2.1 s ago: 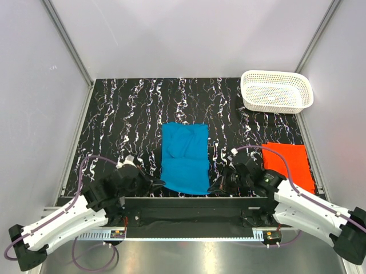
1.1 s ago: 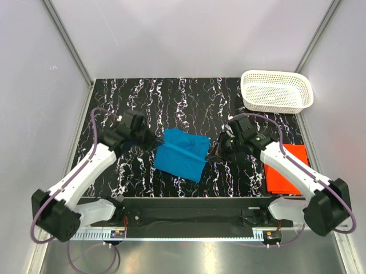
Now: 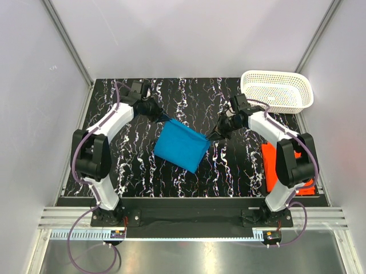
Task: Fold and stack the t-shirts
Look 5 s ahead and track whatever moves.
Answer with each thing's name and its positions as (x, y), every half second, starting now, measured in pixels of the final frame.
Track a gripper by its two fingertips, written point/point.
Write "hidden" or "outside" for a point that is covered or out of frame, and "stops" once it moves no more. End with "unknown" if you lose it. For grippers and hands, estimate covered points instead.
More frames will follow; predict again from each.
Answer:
robot's left gripper: (170, 118)/(170, 118) (172, 119)/(172, 119) (170, 116)/(174, 112) (163, 114)/(167, 111) (166, 133)/(168, 132) (163, 137)/(166, 135) (160, 141)/(164, 139) (160, 145)/(163, 143) (155, 143)/(160, 140) (159, 161)/(167, 154) (179, 174)/(185, 166)
robot's right gripper: (207, 139)/(207, 139) (207, 137)/(207, 137) (210, 131)/(213, 134) (206, 124)/(210, 127) (197, 132)/(197, 132) (202, 132)/(202, 132) (177, 142)/(178, 143) (183, 164)/(184, 164) (205, 162)/(208, 165) (214, 153)/(220, 159) (215, 154)/(222, 160)

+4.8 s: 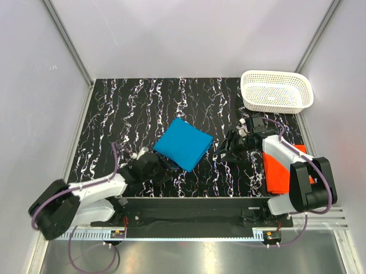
blue t-shirt: (184, 144) (184, 144) (184, 143) (185, 141) (185, 140) (185, 142) (204, 141) (237, 138) (264, 135) (283, 138) (284, 139)
robot's left gripper: (170, 176)/(177, 167) (185, 172)/(188, 166) (190, 167)/(190, 167) (190, 158)/(190, 158) (188, 156)/(188, 156) (188, 156)/(188, 156) (183, 168)/(185, 164) (188, 170)/(192, 169) (179, 161)/(182, 160) stops
robot's right gripper: (214, 154)/(221, 160) (216, 155)/(223, 161) (213, 157)/(222, 164) (206, 148)/(215, 157) (198, 144)/(204, 154) (200, 148)/(201, 148) (216, 141)/(216, 141) (254, 132)/(254, 132) (279, 127)/(279, 127) (292, 127)/(292, 127) (296, 130)/(296, 130)

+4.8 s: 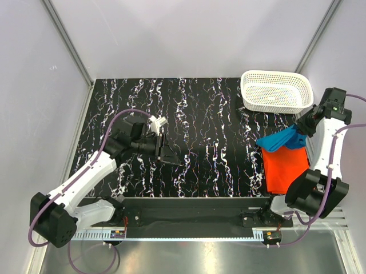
blue t-shirt: (283, 139) (285, 140) (290, 138) (295, 134) (293, 133) (289, 135) (288, 141) (286, 148) (283, 156) (286, 161) (289, 166)
robot's right gripper: (295, 129)/(295, 129) (298, 132)/(298, 132) (300, 131)/(300, 131) (303, 121)/(303, 121) (300, 120)/(300, 120) (300, 121)/(300, 121) (300, 129)/(300, 129) (299, 146)/(299, 146) (301, 163)/(301, 163) (300, 167)/(305, 175) (291, 150)/(299, 162)

